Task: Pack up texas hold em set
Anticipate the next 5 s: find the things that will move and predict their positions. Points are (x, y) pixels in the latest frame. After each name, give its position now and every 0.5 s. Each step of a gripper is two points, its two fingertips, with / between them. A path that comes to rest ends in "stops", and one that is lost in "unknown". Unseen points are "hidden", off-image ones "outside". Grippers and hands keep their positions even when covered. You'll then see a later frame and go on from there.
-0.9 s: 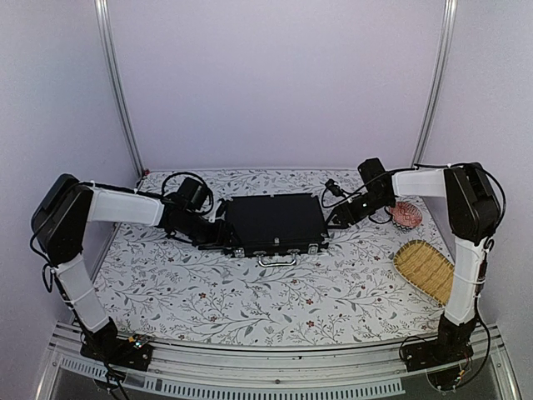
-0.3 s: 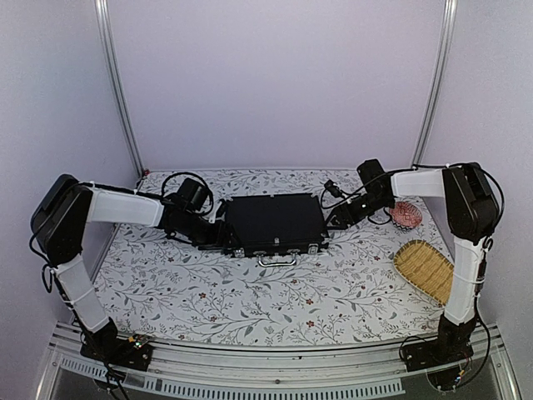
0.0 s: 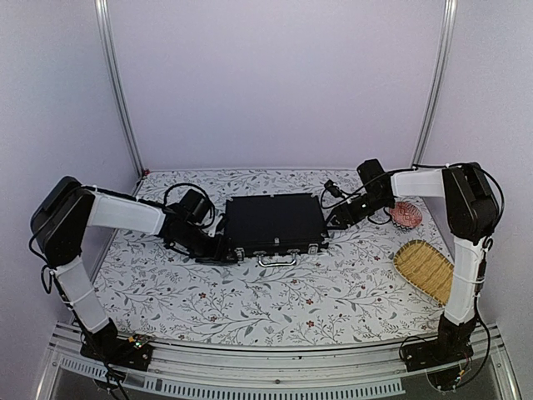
robot's left gripper: (221, 261)/(237, 261) (221, 260)/(229, 261) (238, 259)/(238, 259) (240, 259)/(240, 259) (238, 256)/(238, 256) (221, 258)/(233, 260) (235, 263)/(235, 263) (233, 259)/(233, 259) (233, 253)/(233, 253) (232, 250)/(232, 250) (237, 257)/(237, 257)
robot's right gripper: (324, 227)/(333, 223) (324, 228)/(333, 224) (324, 228)/(333, 224) (324, 228)/(333, 224) (324, 228)/(333, 224) (326, 224)/(335, 219) (317, 222)/(324, 215) (301, 224)/(306, 217) (296, 226)/(300, 219) stops

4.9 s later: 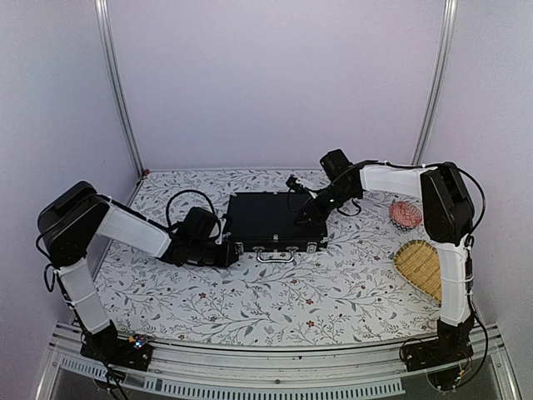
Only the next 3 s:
robot's left gripper: (236, 257)/(236, 257) (238, 254)/(238, 254) (209, 236)/(232, 241) (214, 240)/(233, 251) (224, 239)/(238, 250) (231, 235)/(239, 241) (220, 226)/(236, 237)
robot's right gripper: (295, 226)/(300, 220) (294, 226)/(299, 220) (294, 226)/(299, 220) (295, 224)/(300, 217) (277, 204)/(284, 196) (274, 204)/(280, 197) (282, 207)/(290, 200)

